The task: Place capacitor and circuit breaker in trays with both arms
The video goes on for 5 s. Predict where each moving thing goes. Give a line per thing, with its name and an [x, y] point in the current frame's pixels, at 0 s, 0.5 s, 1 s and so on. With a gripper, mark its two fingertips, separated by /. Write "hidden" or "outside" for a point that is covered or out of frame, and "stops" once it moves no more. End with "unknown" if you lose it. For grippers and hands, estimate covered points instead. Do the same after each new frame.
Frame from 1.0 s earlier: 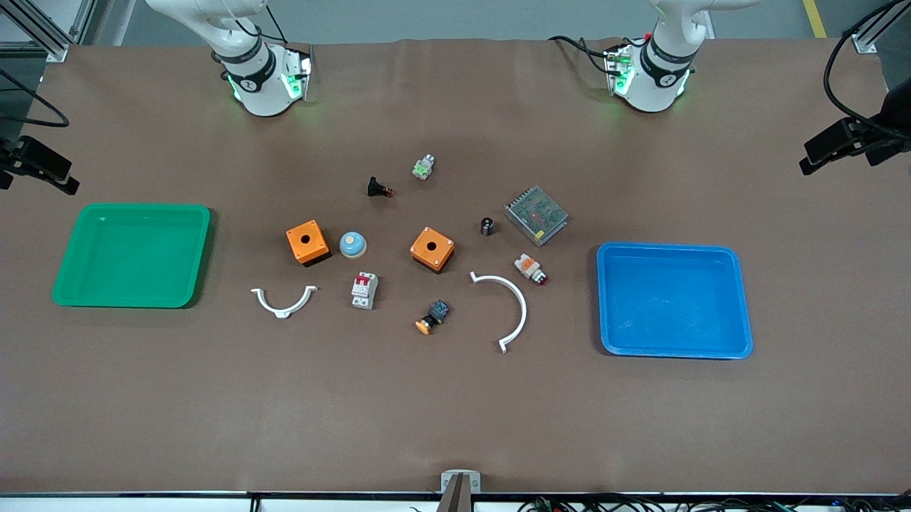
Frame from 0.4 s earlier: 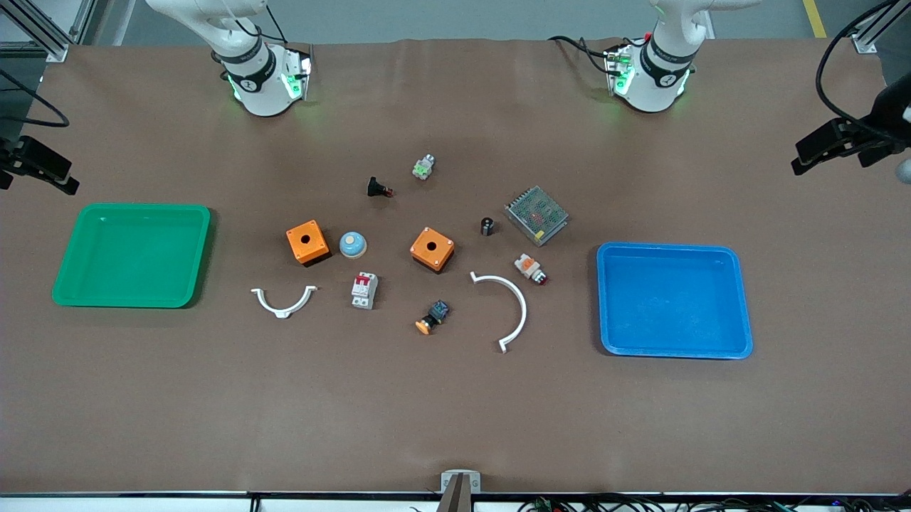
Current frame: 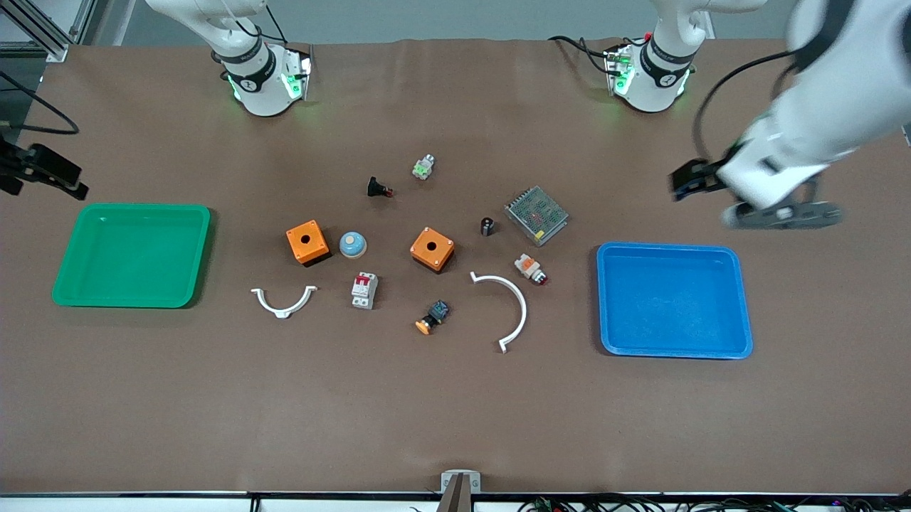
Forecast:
small black cylindrical capacitor: [487, 226] [487, 226] hidden hidden hidden hidden hidden hidden [651, 275] [680, 286] [681, 287]
white circuit breaker with red switch: [364, 290] [364, 290] [364, 290] [364, 290] [364, 290] [364, 290] [364, 290] [324, 282] [244, 269] [121, 259] [99, 263]
robot's left gripper: [679, 196]/[736, 196] [534, 223]/[578, 210] [483, 237]/[518, 220] [476, 234]/[506, 217] [470, 234]/[496, 218] [473, 234]/[492, 221] [480, 236]/[491, 229] [549, 257]/[560, 247] [665, 274]/[676, 264] [680, 283]/[689, 274] [677, 290]/[687, 281]
robot's right gripper: [22, 190]/[83, 194] [127, 238]/[181, 235] [202, 264]/[253, 261] [306, 273]/[349, 273] [337, 277]/[375, 281] [343, 282]/[379, 286] [353, 286]/[373, 288] [350, 286]/[366, 289] [234, 254]/[253, 257] [81, 256]/[99, 255] [92, 261]/[108, 261]

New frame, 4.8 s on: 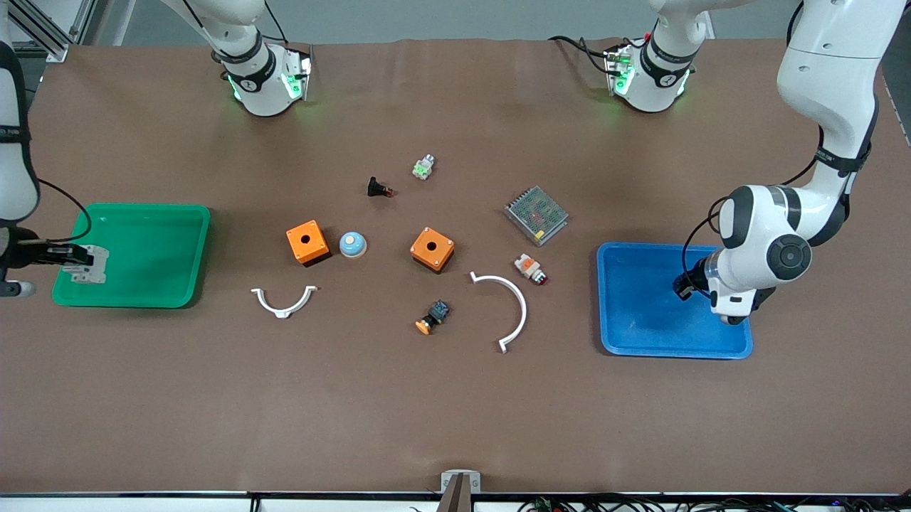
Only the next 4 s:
white circuit breaker with red switch: [87, 265] [117, 260] [126, 263] stops
robot's left gripper: [678, 286]/[687, 277] [674, 298]/[689, 284] [691, 315]/[719, 289] [755, 297]/[800, 277] [790, 247]/[847, 233] [787, 191]/[846, 183] [773, 169]/[832, 162] stops
robot's right gripper: [73, 261]/[91, 260] [105, 256]/[120, 256] [110, 258]/[128, 259] [61, 249]/[101, 249] [66, 231]/[110, 235] [80, 210]/[128, 215] [54, 204]/[108, 208] [30, 202]/[86, 207] [22, 202]/[79, 207]

